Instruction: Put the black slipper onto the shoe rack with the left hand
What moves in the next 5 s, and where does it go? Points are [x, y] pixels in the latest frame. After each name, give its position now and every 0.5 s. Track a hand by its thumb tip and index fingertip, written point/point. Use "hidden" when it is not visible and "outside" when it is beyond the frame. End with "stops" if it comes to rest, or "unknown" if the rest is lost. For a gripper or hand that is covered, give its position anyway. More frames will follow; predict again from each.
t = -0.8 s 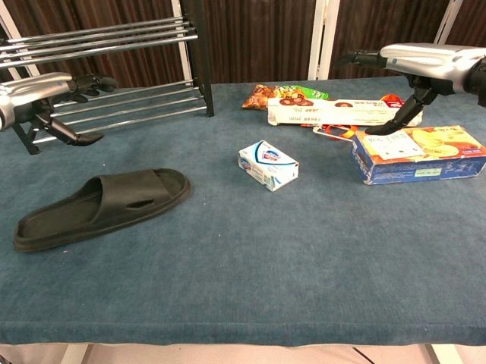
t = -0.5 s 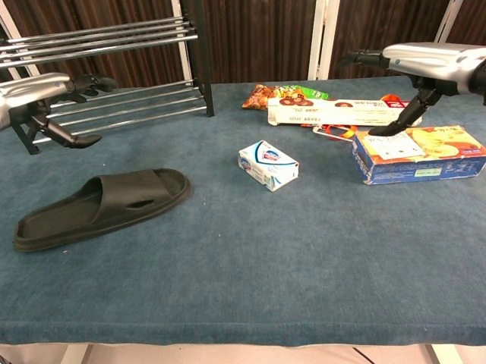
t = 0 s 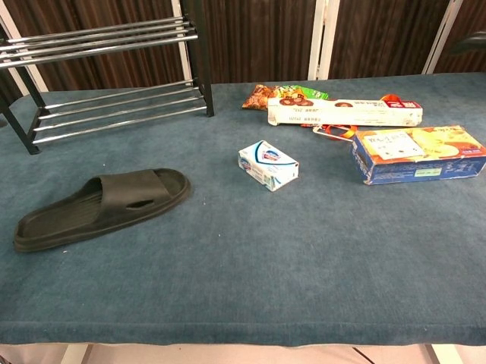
black slipper: [105, 209] [105, 209] [105, 209] [105, 209] [105, 206] [121, 180] [137, 135] [112, 103] [109, 95] [110, 85] [113, 97]
left robot hand: [6, 124]/[8, 74] [20, 199]/[28, 133] [49, 243]/[57, 170] [77, 241]/[80, 175] [75, 239]/[78, 183] [90, 212]/[92, 167] [118, 163]/[107, 133] [106, 125]/[86, 104] [110, 116]/[85, 96] [113, 105]/[86, 85] [108, 99]/[81, 79]

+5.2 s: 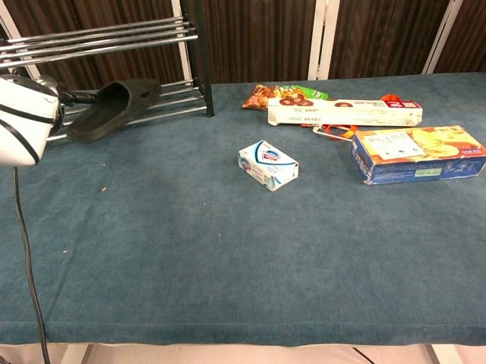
left robot hand: [105, 98]/[78, 78] [116, 89]/[89, 65] [111, 96]/[98, 64] [4, 141]/[12, 105] [44, 146]/[55, 119] [55, 142]/[65, 118] [87, 138]/[91, 114] [110, 131]/[110, 105] [123, 128]/[129, 99] [137, 135]/[150, 99] outside

